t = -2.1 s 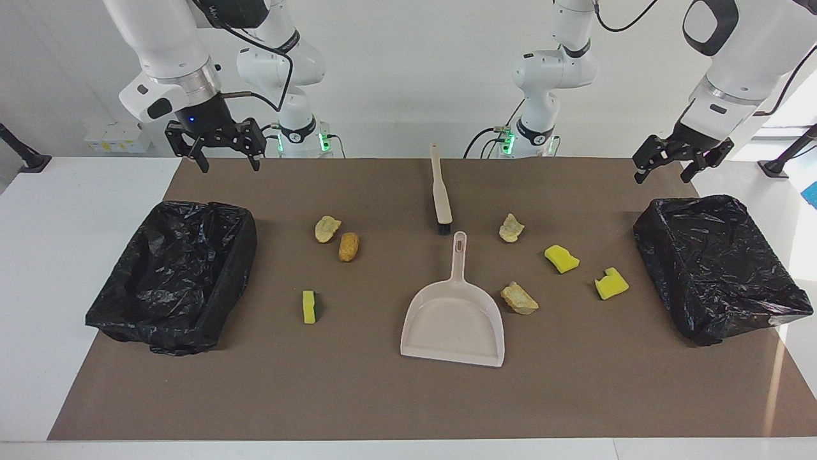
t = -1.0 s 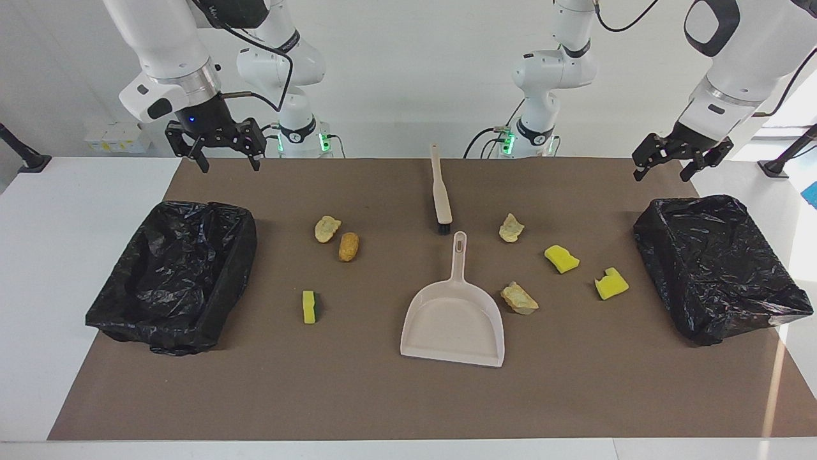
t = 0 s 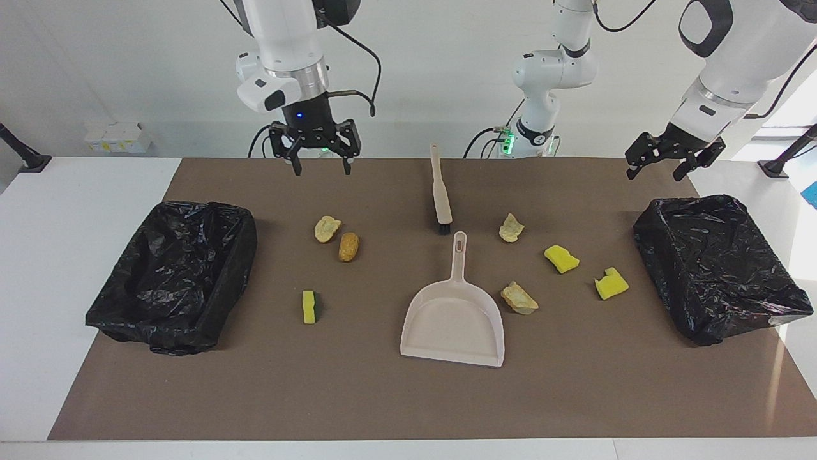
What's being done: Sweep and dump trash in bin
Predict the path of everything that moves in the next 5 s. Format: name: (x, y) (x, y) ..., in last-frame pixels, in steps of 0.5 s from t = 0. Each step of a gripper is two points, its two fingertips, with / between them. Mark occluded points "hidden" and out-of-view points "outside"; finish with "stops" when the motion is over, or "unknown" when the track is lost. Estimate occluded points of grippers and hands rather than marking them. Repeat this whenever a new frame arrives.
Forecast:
beige hand brush: (440, 194) (440, 194) (440, 194) (440, 194) hidden hidden hidden hidden hidden (476, 193) (508, 215)
robot's left gripper: (632, 176)/(676, 176) (628, 176)/(671, 177) (590, 196)/(632, 200) (537, 196)/(576, 201) (487, 177)/(521, 186) (433, 168)/(463, 174) (420, 173)/(448, 177) (423, 175)/(443, 177) (433, 175)/(441, 176) (459, 172)/(468, 172) (498, 192)/(507, 191)
robot's right gripper: (299, 173)/(344, 172) (362, 212)/(406, 213) (383, 233)/(426, 234) (408, 244)/(450, 245) (429, 256)/(469, 255) (438, 272)/(476, 270) (444, 266)/(480, 264) (443, 266)/(474, 265) (451, 270)/(463, 269) (442, 269)/(455, 267) (403, 266)/(414, 261)

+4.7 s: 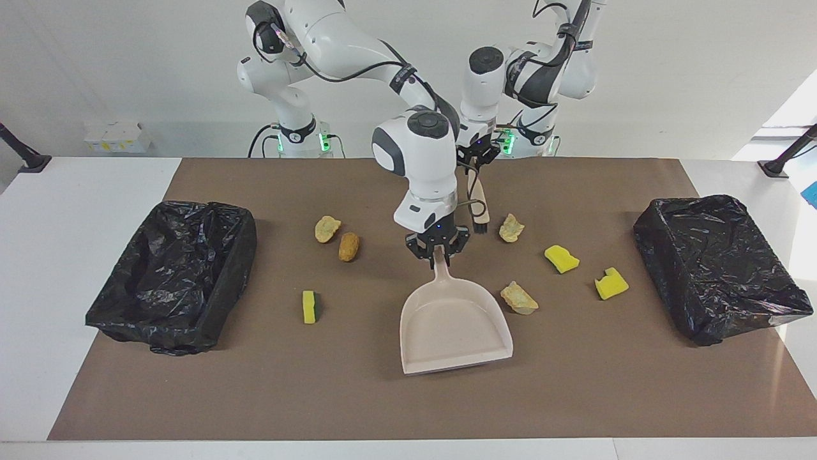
beige dustpan: (453, 319) (438, 313) (415, 303) (401, 292) (411, 287) (420, 285) stops
beige hand brush: (476, 193) (531, 231) (588, 257) (638, 271) (616, 281) (575, 283) (535, 279) (484, 265) (461, 253) (486, 242) (513, 224)
yellow sponge piece: (562, 258) (562, 258) (562, 258) (562, 258) (562, 258) (547, 256) (537, 253) stops
yellow sponge piece: (611, 284) (611, 284) (611, 284) (611, 284) (589, 281) (550, 276) (509, 268) (459, 259) (433, 257) stops
crusty bread chunk: (520, 298) (520, 298) (520, 298) (520, 298) (520, 298) (520, 298) (506, 295) (464, 283) (443, 279) (446, 282) (448, 282)
robot's left gripper: (473, 176)/(481, 176) (518, 207)/(528, 206) (575, 232)/(586, 231) (628, 246)/(638, 245) (612, 255)/(622, 255) (564, 257)/(574, 256) (520, 252)/(529, 252) (475, 240)/(485, 241) (440, 228)/(449, 229) (462, 225)/(470, 222) (493, 210)/(498, 203)
robot's right gripper: (424, 266)/(437, 263) (394, 271)/(404, 264) (363, 284)/(368, 274) (350, 285)/(351, 274) (359, 292)/(359, 280) (373, 289)/(372, 278) (377, 288)/(376, 276) (375, 285)/(374, 274) (375, 285)/(375, 273) stops

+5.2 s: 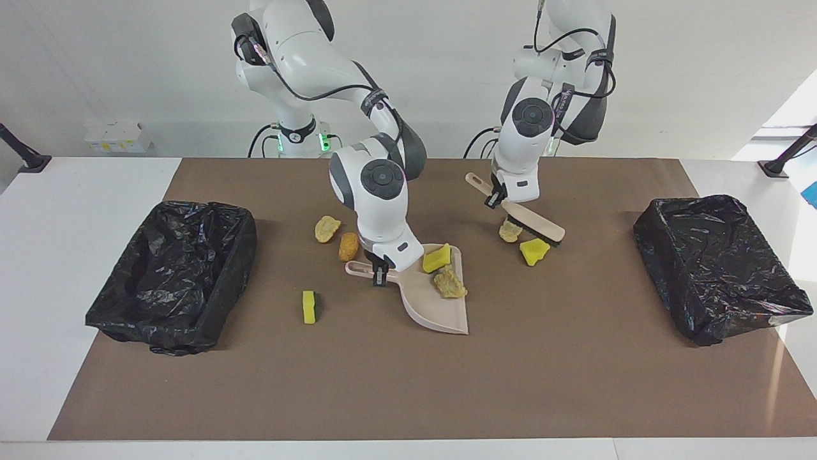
beige hand brush: (521, 213) (523, 201) (512, 236) (502, 250) (468, 257) (444, 256) (445, 253) (470, 257) (482, 279) (452, 263) (477, 264)
yellow sponge piece: (535, 250) (535, 250) (521, 284) (504, 301) (474, 314) (467, 313) (466, 311) (465, 312) (462, 312) (438, 303) (435, 305)
yellow sponge piece: (437, 258) (437, 258) (437, 258) (437, 258) (434, 260) (420, 266) (421, 266) (431, 266) stops
crusty bread chunk: (449, 282) (449, 282) (451, 282) (451, 282) (437, 286) (420, 293) (415, 296) (419, 296) (421, 299) (416, 298) (412, 298)
pale yellow food scrap: (511, 229) (511, 229) (504, 259) (491, 273) (459, 286) (436, 290) (435, 290) (438, 289) (439, 290) (430, 277) (427, 280)
robot's left gripper: (498, 199)/(503, 192) (494, 200)/(498, 194) (488, 226)/(494, 221) (472, 235)/(479, 232) (451, 241)/(459, 239) (423, 236)/(432, 235) (437, 226)/(446, 224) (486, 249)/(495, 247) (471, 253)/(481, 253) (446, 238)/(455, 239) (479, 248)/(489, 247)

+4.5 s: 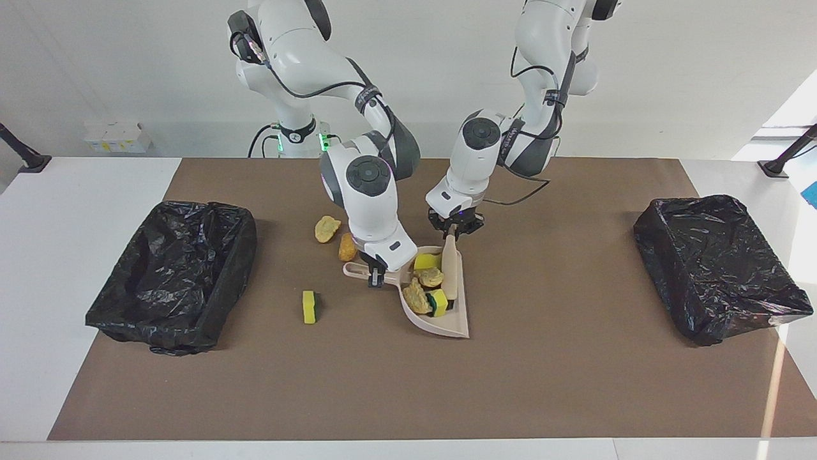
beige dustpan: (425, 290) (419, 292) (414, 293) (410, 293) (262, 274) (172, 256) (137, 247) (150, 250) (140, 248) (158, 245) (177, 241)
beige hand brush: (451, 263) (476, 264) (501, 265) (509, 264) (461, 213) (446, 197) stops
yellow sponge piece: (438, 303) (435, 305) (432, 306) (429, 307) (272, 290) (179, 273) (154, 266) (186, 272) (190, 273) hidden hidden
yellow sponge piece: (426, 262) (428, 263) (429, 264) (427, 263) (291, 245) (206, 229) (172, 223) (185, 229) (181, 229) hidden hidden
crusty bread chunk: (416, 298) (412, 298) (408, 299) (405, 299) (251, 279) (160, 260) (133, 254) (163, 263) (163, 267) (157, 271) (150, 275)
pale yellow food scrap: (430, 277) (427, 280) (425, 282) (422, 281) (277, 264) (190, 249) (163, 242) (188, 248) (184, 250) hidden hidden
robot's left gripper: (445, 238)/(454, 239) (478, 247)/(487, 247) (490, 240)/(500, 238) (458, 216)/(467, 214) (435, 185)/(443, 184) (431, 185)/(445, 183) (445, 210)/(475, 205) (479, 245)/(513, 242) (530, 258)/(567, 258) (585, 234)/(626, 237) (610, 195)/(652, 198)
robot's right gripper: (379, 284)/(380, 273) (376, 284)/(377, 273) (363, 285)/(366, 273) (280, 273)/(283, 260) (160, 258)/(167, 245) (91, 234)/(98, 222) (69, 236)/(76, 224) (90, 242)/(94, 230) (79, 234)/(84, 221) (62, 197)/(68, 184) (70, 180)/(80, 169)

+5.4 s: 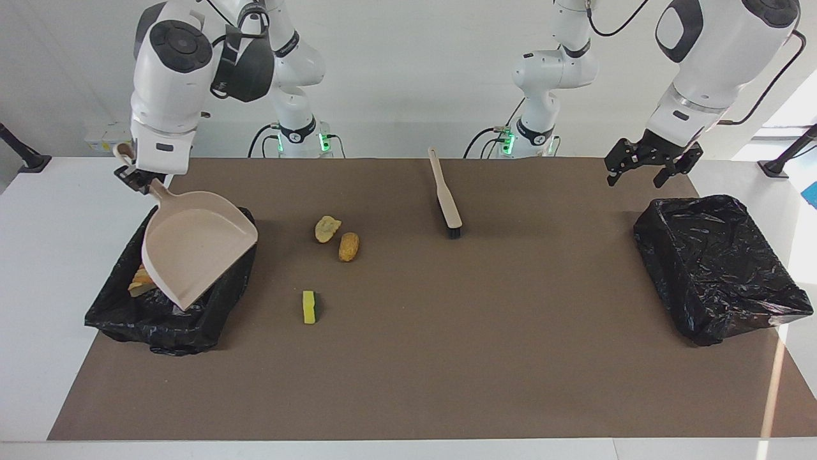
beige dustpan: (194, 241) (269, 266) (339, 297) (387, 307) (428, 311) (452, 308) (463, 304) stops
robot's right gripper: (147, 190)/(161, 183) (236, 204)/(252, 201) (332, 243)/(346, 241) (406, 259)/(420, 259) (437, 260)/(450, 260) (446, 257)/(459, 256) (450, 255)/(463, 254) (447, 256)/(465, 254) (432, 263)/(462, 261) (405, 235)/(447, 232) (351, 208)/(395, 208)

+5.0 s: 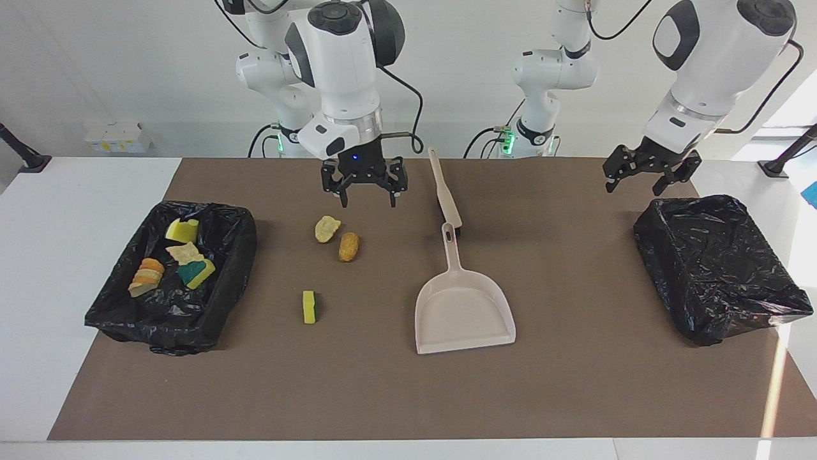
beige dustpan: (463, 305) (463, 305) (463, 305) (463, 305) (463, 305) (463, 305) (463, 305) (461, 305) (465, 311) (489, 325) (514, 331)
robot's left gripper: (612, 187)/(656, 189) (563, 227)/(605, 231) (498, 261)/(537, 264) (449, 259)/(486, 261) (437, 253)/(467, 253) (439, 252)/(465, 251) (437, 250)/(460, 249) (444, 245)/(455, 245) (451, 248)/(463, 248) (483, 261)/(495, 263) (535, 255)/(549, 259)
robot's right gripper: (351, 208)/(395, 208) (347, 188)/(390, 188) (379, 178)/(417, 173) (402, 176)/(437, 171) (415, 175)/(447, 170) (417, 176)/(448, 171) (411, 177)/(441, 173) (417, 175)/(446, 170) (415, 175)/(443, 170) (425, 170)/(441, 167) (432, 170)/(440, 168)

